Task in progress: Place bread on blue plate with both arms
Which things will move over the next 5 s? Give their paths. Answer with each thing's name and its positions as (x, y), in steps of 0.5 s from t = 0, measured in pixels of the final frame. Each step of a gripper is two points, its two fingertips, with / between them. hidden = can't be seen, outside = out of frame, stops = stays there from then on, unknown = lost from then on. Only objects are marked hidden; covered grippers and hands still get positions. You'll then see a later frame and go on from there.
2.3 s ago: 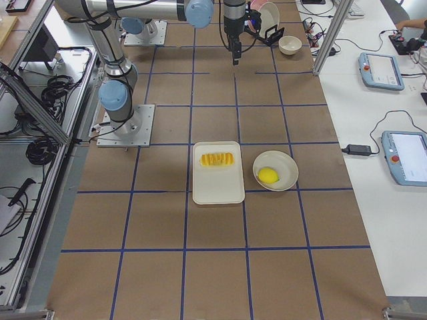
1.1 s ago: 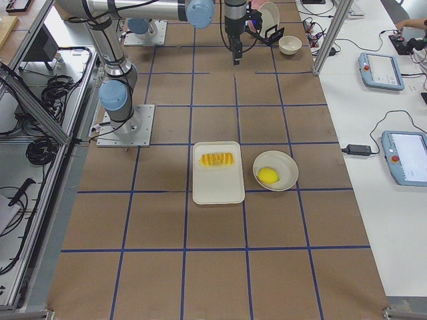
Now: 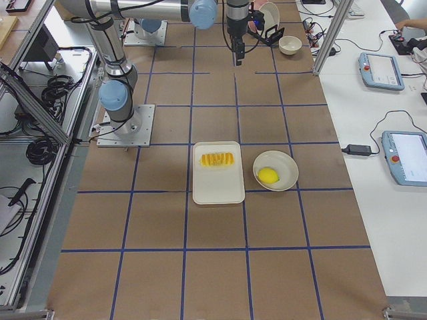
blue plate: hidden hidden hidden hidden hidden hidden hidden (240, 7) (238, 10) (236, 13) (235, 34)
robot's left gripper: outside outside/(254, 1) (258, 2)/(255, 7) (255, 5)/(253, 10) (253, 6)/(251, 11) (251, 8)/(250, 11) (250, 6)/(250, 7) outside outside (239, 2)/(240, 2) (240, 21)/(240, 21)
robot's right gripper: (234, 52)/(239, 65) (235, 53)/(239, 65) (234, 53)/(238, 66) (234, 54)/(238, 67) (234, 54)/(237, 67) (233, 55)/(238, 68) (231, 75)/(238, 89) (227, 104)/(233, 119) (218, 125)/(222, 142) (217, 136)/(219, 153) (218, 143)/(221, 160)

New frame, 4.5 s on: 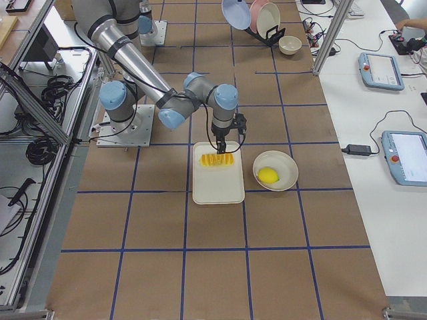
sliced yellow bread loaf: (217, 159) (217, 159) (217, 159) (218, 156) (221, 152) (223, 147) (224, 115) (224, 96) (223, 83) (222, 77) (223, 78)
blue plate: (236, 13) (235, 36) (234, 58) (232, 68) (229, 74) (226, 79) stops
robot's left gripper: (240, 3)/(240, 4) (239, 22)/(239, 22) (235, 45)/(235, 45) (230, 56)/(231, 58) (238, 39)/(240, 48) (245, 16)/(245, 24) outside outside outside outside outside
robot's right gripper: (217, 137)/(219, 154) (218, 144)/(221, 160) (220, 148)/(223, 165) (221, 151)/(224, 167) (221, 157)/(223, 162) (228, 148)/(228, 150) (231, 114)/(232, 116) (227, 87)/(227, 88) (225, 79)/(225, 80) stops

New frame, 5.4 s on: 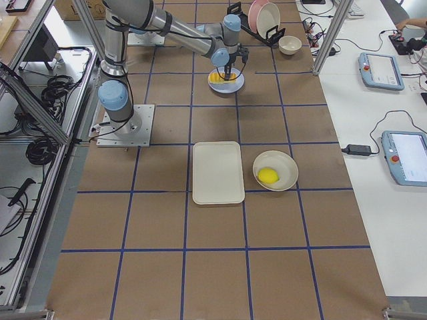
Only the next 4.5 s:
robot's left gripper: outside outside (244, 15)/(245, 23) (240, 1)/(240, 8) outside outside outside stops
robot's right gripper: (227, 77)/(227, 80) (230, 70)/(229, 81) (240, 73)/(241, 84) (245, 78)/(248, 89) (242, 77)/(245, 89) (231, 65)/(234, 77) (213, 49)/(216, 61) (211, 42)/(214, 54) stops

